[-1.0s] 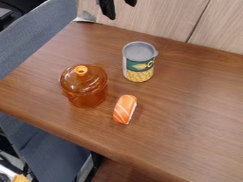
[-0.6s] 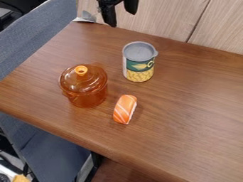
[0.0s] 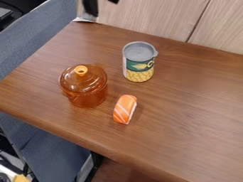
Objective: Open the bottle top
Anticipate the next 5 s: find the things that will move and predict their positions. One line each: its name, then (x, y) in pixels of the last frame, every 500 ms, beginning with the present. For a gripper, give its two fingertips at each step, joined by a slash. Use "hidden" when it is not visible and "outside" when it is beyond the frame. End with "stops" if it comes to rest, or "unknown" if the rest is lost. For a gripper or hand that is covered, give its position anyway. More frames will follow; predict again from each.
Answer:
transparent orange pot lid: (83, 78) (83, 78) (83, 78) (83, 78) (83, 78) (83, 78) (84, 79) (81, 49) (80, 22) (85, 26) (92, 41)
black robot gripper: (95, 16)/(115, 3) (79, 34)/(101, 21) (74, 52)/(96, 39) (68, 70)/(90, 57) (67, 81)/(88, 68) (74, 77)/(88, 70) (76, 78)/(88, 71) (74, 46)/(84, 39) (74, 19)/(82, 12) (80, 23)/(87, 16) (88, 39)/(95, 32)

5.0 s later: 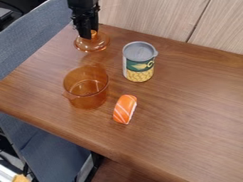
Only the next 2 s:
transparent orange pot lid: (92, 41) (98, 45) (103, 50) stops
black robot gripper: (88, 39)/(95, 32) (94, 43)/(101, 36) (97, 48)/(106, 40) (94, 48)/(107, 38) (90, 34)/(104, 20)

